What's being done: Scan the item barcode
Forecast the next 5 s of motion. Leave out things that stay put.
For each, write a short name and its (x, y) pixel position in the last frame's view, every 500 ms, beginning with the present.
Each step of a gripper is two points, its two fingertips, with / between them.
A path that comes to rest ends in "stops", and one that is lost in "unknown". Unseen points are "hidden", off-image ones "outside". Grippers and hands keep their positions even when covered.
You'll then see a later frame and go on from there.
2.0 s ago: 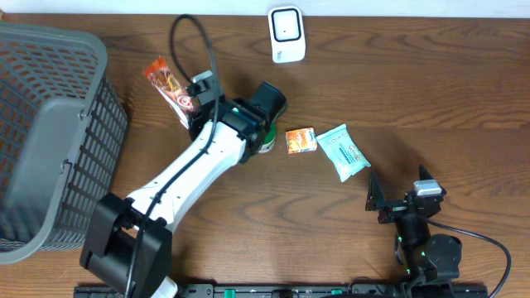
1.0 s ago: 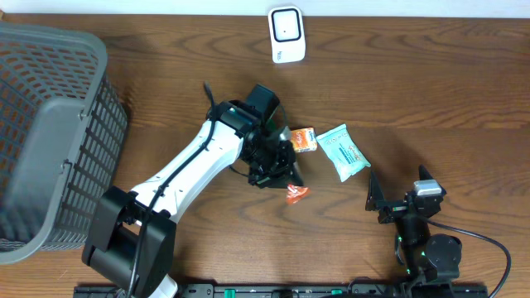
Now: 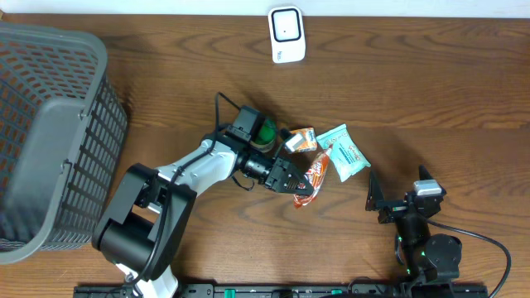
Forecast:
red-orange candy bar: (313, 177) (305, 191) (305, 197) (311, 206) stops
robot's left gripper: (315, 192)/(315, 193) (305, 207)/(306, 207) (306, 207)/(306, 207) (304, 206)/(308, 205) (269, 163)/(301, 170) (123, 121)/(158, 85) (94, 45)/(157, 35) (112, 47)/(169, 58) (101, 54)/(164, 61) (113, 53)/(173, 64) (114, 54)/(174, 65)
robot's right gripper: (372, 171)/(417, 166) (372, 171)/(417, 166) (372, 171)/(417, 166) (372, 171)/(417, 166) (372, 171)/(417, 166) (372, 171)/(417, 166) (367, 178)/(407, 174) (347, 164)/(384, 167) (311, 174)/(332, 186) (316, 179)/(340, 194) (308, 177)/(333, 189)

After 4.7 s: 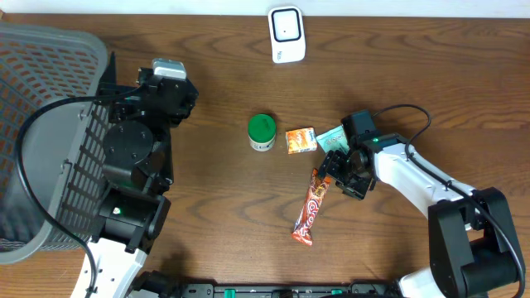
red-orange candy bar: (311, 206) (310, 207) (311, 179) (317, 110) hidden (296, 126) (292, 132) (284, 147) (302, 151) stops
small orange box: (301, 140) (301, 140) (301, 140) (301, 140) (301, 141) (298, 148) (291, 162) (281, 175) (277, 178) (277, 178) hidden
robot's left gripper: (113, 53)/(173, 64) (114, 54)/(174, 65) (115, 54)/(175, 65) (115, 54)/(175, 65) (124, 54)/(182, 68) (124, 54)/(182, 68) (124, 54)/(182, 68) (130, 53)/(188, 69) (130, 52)/(188, 68) (132, 52)/(190, 69) (135, 50)/(193, 67)
robot's right gripper: (319, 175)/(343, 190) (315, 184)/(322, 187) (312, 172)/(312, 172) (325, 87)/(325, 87) (329, 70)/(329, 70) (296, 96)/(296, 96) (286, 111)/(287, 111) (268, 131)/(272, 130) (225, 164)/(257, 153) (242, 173)/(280, 151) (293, 185)/(321, 159)

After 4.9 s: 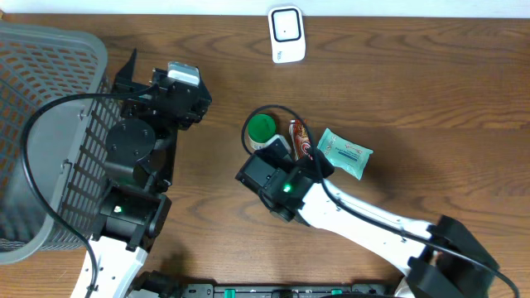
red-orange candy bar: (304, 150) (302, 151) (300, 153) (296, 157) (284, 173) (265, 185) (271, 203) (280, 212) (277, 204) (272, 193) (275, 188)
robot's right gripper: (288, 178)/(319, 154) (303, 188)/(319, 162) (309, 176)/(310, 174) (300, 181)/(300, 181) (290, 185)/(290, 185) (270, 196)/(270, 196) (285, 226)/(285, 226) (305, 217)/(305, 217) (293, 212)/(293, 212) (296, 209)/(296, 209) (296, 209)/(296, 209)

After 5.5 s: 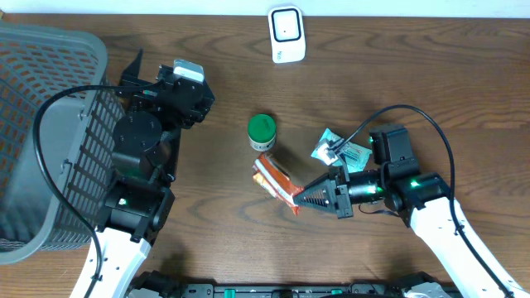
red-orange candy bar: (277, 184) (312, 123) hidden hidden hidden (294, 8) (294, 8) (286, 7) (278, 7) hidden hidden
robot's left gripper: (142, 50)/(197, 69) (142, 50)/(197, 69) (142, 50)/(197, 69) (144, 53)/(198, 73) (149, 55)/(201, 75) (156, 56)/(205, 77) (160, 59)/(207, 81) (160, 60)/(207, 81) (160, 61)/(207, 83) (166, 62)/(212, 85) (165, 58)/(212, 81)
robot's right gripper: (294, 199)/(294, 199) (315, 142)/(315, 142) (355, 111)/(355, 111) (337, 56)/(337, 56) (330, 31)/(330, 31) (297, 21)/(297, 21) (297, 26)/(297, 26) (284, 28)/(284, 28) (283, 23)/(283, 23) (290, 30)/(290, 30) (308, 22)/(308, 22)

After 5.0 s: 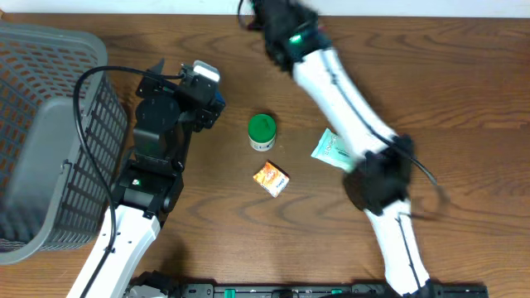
teal wipes packet: (342, 153) (342, 153) (342, 153) (340, 153) (337, 153) (335, 153) (331, 150) (328, 148) (334, 147) (346, 154) (357, 178)
robot's left gripper: (165, 58)/(212, 81) (177, 46)/(224, 73) (180, 47)/(227, 74) (181, 47)/(227, 74) (193, 48)/(237, 79) stops
robot's right gripper: (308, 22)/(308, 22) (522, 55)/(522, 55) outside (460, 134)/(494, 155) (351, 141)/(372, 162) (351, 158)/(352, 159) (335, 177)/(335, 177) (337, 164)/(337, 164) (350, 157)/(350, 157) (363, 168)/(363, 168) (376, 186)/(376, 186)

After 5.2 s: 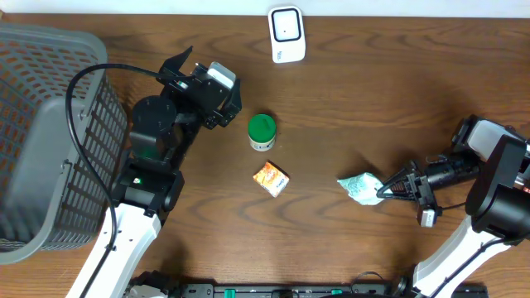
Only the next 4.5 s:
teal wipes packet: (362, 188) (358, 165) (352, 139) (351, 129) (351, 153) (356, 183) (357, 187) (353, 175) (349, 149) (290, 88)
robot's left gripper: (193, 47)/(238, 78) (193, 47)/(238, 78) (198, 50)/(240, 81) (204, 53)/(243, 83) (204, 52)/(243, 82) (203, 48)/(243, 79) (203, 48)/(243, 78) (203, 48)/(243, 78) (203, 51)/(243, 81) (203, 53)/(242, 83)
robot's right gripper: (378, 193)/(378, 193) (374, 181)/(374, 181) (362, 151)/(362, 151) (361, 147)/(361, 147) (366, 165)/(366, 165) (373, 194)/(373, 194) (374, 197)/(374, 197) (371, 189)/(371, 189) (367, 162)/(367, 162) (308, 89)/(308, 89)

